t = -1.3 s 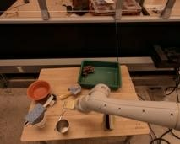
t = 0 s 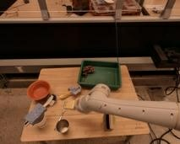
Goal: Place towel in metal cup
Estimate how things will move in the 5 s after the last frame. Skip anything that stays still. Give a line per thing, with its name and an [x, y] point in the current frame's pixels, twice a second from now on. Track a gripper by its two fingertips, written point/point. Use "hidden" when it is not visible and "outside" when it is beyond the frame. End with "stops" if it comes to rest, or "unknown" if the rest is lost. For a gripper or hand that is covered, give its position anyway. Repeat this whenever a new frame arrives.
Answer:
blue-grey towel: [75, 90] [75, 90] [75, 90] [75, 90] [75, 90] [75, 90] [74, 90] [72, 90] [71, 90] [69, 94] [67, 99]
robot's right gripper: [83, 111]/[64, 107] [83, 111]/[65, 107] [85, 109]/[66, 104] [90, 94]/[73, 89] [89, 90]/[72, 85] [87, 90]/[70, 85] [81, 92]/[65, 87] [76, 91]/[69, 89] [72, 90]/[71, 89] [68, 94]/[67, 94] [67, 99]/[65, 99]

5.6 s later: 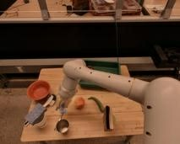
blue-grey towel: [63, 108] [59, 131] [62, 136] [63, 131] [63, 129] [63, 128] [63, 127] [64, 127] [63, 127] [64, 126] [65, 126]
robot's right gripper: [62, 107]/[60, 107] [57, 129]/[56, 130] [60, 134]/[58, 134] [61, 129]/[60, 130] [61, 128]/[60, 128] [61, 128]/[59, 128] [62, 128]/[60, 128] [67, 127]/[55, 128] [72, 125]/[48, 127] [70, 126]/[47, 128] [69, 124]/[45, 126]

